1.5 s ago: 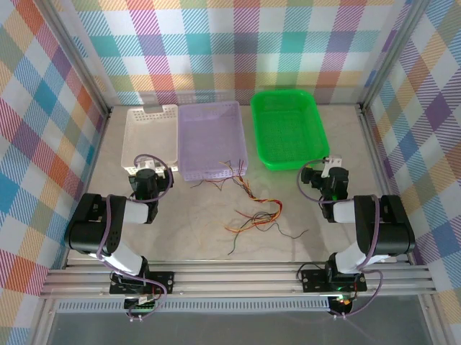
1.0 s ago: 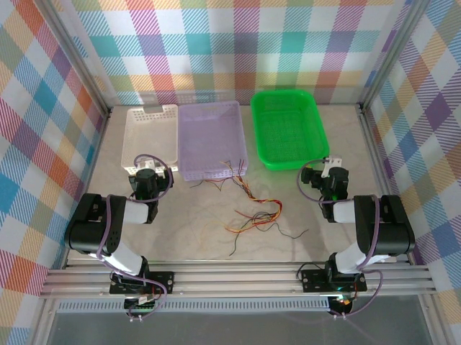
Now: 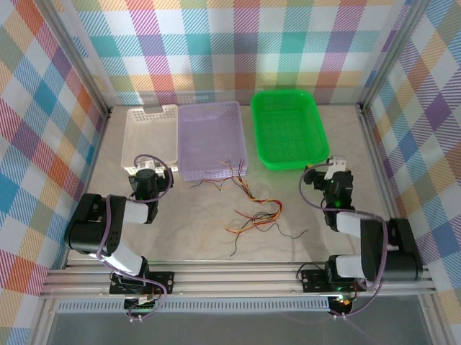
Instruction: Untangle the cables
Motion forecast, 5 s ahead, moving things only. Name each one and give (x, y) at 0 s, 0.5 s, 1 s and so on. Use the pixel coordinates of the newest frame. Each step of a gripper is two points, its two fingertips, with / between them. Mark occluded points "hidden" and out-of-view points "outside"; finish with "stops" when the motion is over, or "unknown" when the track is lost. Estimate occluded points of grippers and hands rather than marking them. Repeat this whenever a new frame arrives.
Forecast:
tangled red, black and yellow cable bundle: (252, 204) (252, 204) (252, 204) (252, 204) (252, 204) (252, 204) (252, 204) (253, 204) (253, 203) (251, 196) (241, 198)
robot's left gripper: (141, 174)/(165, 170) (141, 174)/(165, 170) (140, 173)/(165, 169) (141, 164)/(166, 161) (139, 161)/(163, 152) (151, 181)/(176, 173) (153, 183)/(180, 180) (156, 183)/(183, 182) (169, 186)/(194, 185) (208, 201)/(231, 202) (222, 201)/(242, 204)
robot's right gripper: (311, 165)/(336, 167) (309, 158)/(334, 159) (299, 160)/(315, 167) (293, 166)/(309, 173) (281, 177)/(301, 183) (272, 195)/(293, 199) (274, 203)/(290, 205) (275, 209)/(285, 210) (277, 206)/(277, 206) (273, 193)/(273, 193) (260, 191)/(260, 191)

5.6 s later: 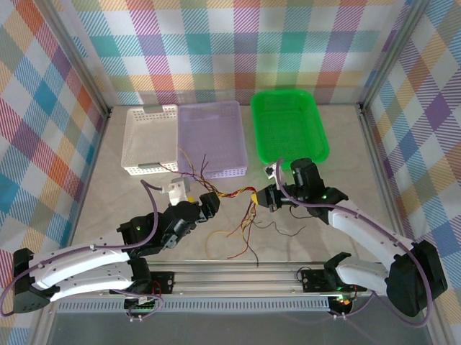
yellow cable: (227, 213) (226, 214) (226, 215) (228, 215) (227, 215) (227, 215) (227, 215) (227, 215) (230, 212) (234, 209) (236, 207)
robot's left gripper: (193, 198)/(214, 194) (189, 199)/(208, 191) (200, 197)/(209, 192) (209, 192)/(210, 191) (209, 194)/(209, 194) (206, 198)/(215, 190) (212, 192)/(212, 192) (207, 195)/(207, 195) (211, 192)/(211, 192) (221, 190)/(221, 190) (222, 190)/(222, 190)
robot's right gripper: (253, 196)/(253, 196) (250, 198)/(250, 198) (249, 200)/(249, 200) (249, 200)/(249, 200) (250, 200)/(250, 200) (250, 200)/(250, 200) (250, 201)/(250, 201) (250, 198)/(256, 193) (248, 198)/(255, 188) (228, 218)/(235, 207) (224, 212)/(235, 201)

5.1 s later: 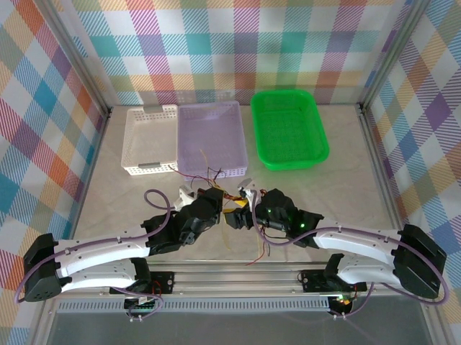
tangled red, black and yellow cable bundle: (242, 201) (243, 202) (225, 205) (223, 202) (227, 198) (228, 194) (226, 192) (225, 189) (225, 188) (218, 194) (198, 205)
yellow cable: (236, 207) (238, 207) (223, 212) (221, 212) (227, 207) (230, 203) (233, 202) (235, 202) (236, 202) (233, 204) (223, 208)
robot's left gripper: (222, 190)/(222, 190) (223, 191)/(223, 191) (196, 196)/(196, 196) (204, 195)/(204, 195) (214, 190)/(214, 190) (212, 188)/(212, 188) (214, 189)/(214, 189) (217, 189)/(217, 189) (220, 190)/(220, 190) (199, 191)/(199, 191) (169, 200)/(169, 200)
robot's right gripper: (223, 211)/(234, 201) (227, 203)/(230, 200) (242, 203)/(243, 203) (217, 233)/(226, 218) (200, 229)/(212, 214) (195, 212)/(210, 201) (200, 207)/(216, 200) (201, 205)/(216, 199) (215, 200)/(216, 199) (227, 207)/(227, 207) (255, 197)/(255, 197)

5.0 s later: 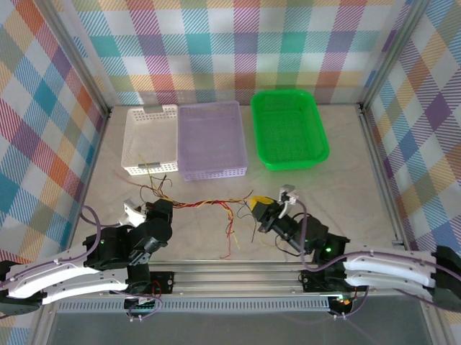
tangled red, black and yellow cable bundle: (198, 205) (190, 206) (183, 207) (178, 209) (185, 208) (187, 208) (203, 206) (221, 206) (232, 207) (240, 209) (245, 209)
yellow cable: (223, 208) (251, 201) (276, 193) (299, 184) (316, 174) (339, 161) (342, 137) (314, 113) (304, 103) (299, 103) (295, 124)
robot's left gripper: (169, 200)/(169, 200) (156, 205)/(156, 205) (145, 210)/(145, 210) (132, 215)/(132, 215) (138, 209)/(138, 209) (142, 211)/(142, 211) (159, 202)/(159, 202) (176, 200)/(176, 200) (189, 197)/(189, 197) (195, 199)/(195, 199) (203, 198)/(203, 198)
robot's right gripper: (253, 197)/(253, 197) (288, 188)/(288, 188) (315, 178)/(315, 178) (334, 171)/(335, 171) (349, 161)/(349, 161) (368, 150)/(368, 150) (362, 113)/(362, 113) (344, 74)/(344, 74) (328, 60)/(328, 61) (320, 62)/(320, 62) (297, 100)/(297, 101)

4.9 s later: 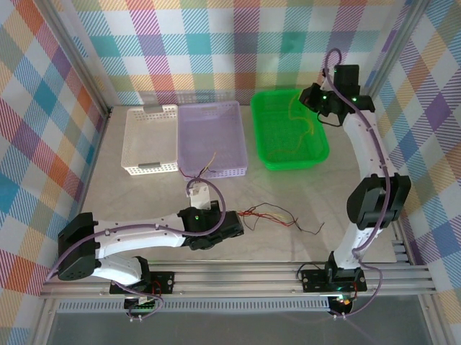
yellow cable: (297, 123) (284, 131) (277, 137) stops
robot's left gripper: (201, 198)/(201, 198) (208, 198)/(208, 198) (207, 198)/(207, 198) (205, 199)/(205, 199) (204, 204)/(204, 204) (205, 205)/(205, 205) (201, 208)/(201, 208) (180, 216)/(185, 212) (180, 220)/(198, 210) (221, 218)/(240, 218) (234, 221)/(247, 225)
robot's right gripper: (300, 98)/(301, 98) (286, 120)/(287, 121) (285, 124)/(294, 127) (272, 162)/(282, 165) (255, 214)/(263, 211) (251, 218)/(256, 217) (262, 210)/(262, 210) (282, 202)/(282, 202) (274, 195)/(274, 195) (256, 187)/(256, 187) (252, 183)/(252, 183)

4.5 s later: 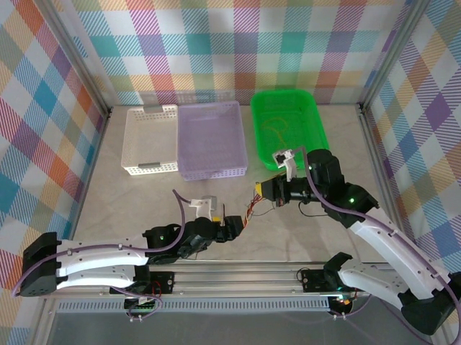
tangled red, black and yellow cable bundle: (246, 211) (244, 212) (242, 214) (241, 215) (233, 214) (226, 210) (231, 210) (234, 212) (238, 212) stops
robot's left gripper: (220, 218)/(240, 218) (234, 221)/(247, 225) (237, 223)/(245, 226) (242, 227)/(242, 227) (233, 225)/(233, 225) (229, 220)/(229, 220) (234, 219)/(234, 219) (235, 219)/(235, 219) (226, 215)/(226, 215) (224, 216)/(226, 216) (240, 221)/(252, 225)
robot's right gripper: (257, 187)/(257, 187) (252, 183)/(252, 183) (250, 181)/(250, 181) (249, 181)/(249, 181) (256, 179)/(258, 179) (249, 206)/(255, 204) (234, 212)/(240, 209) (237, 209)/(237, 209) (248, 203)/(248, 203) (253, 199)/(253, 199) (247, 201)/(247, 201)

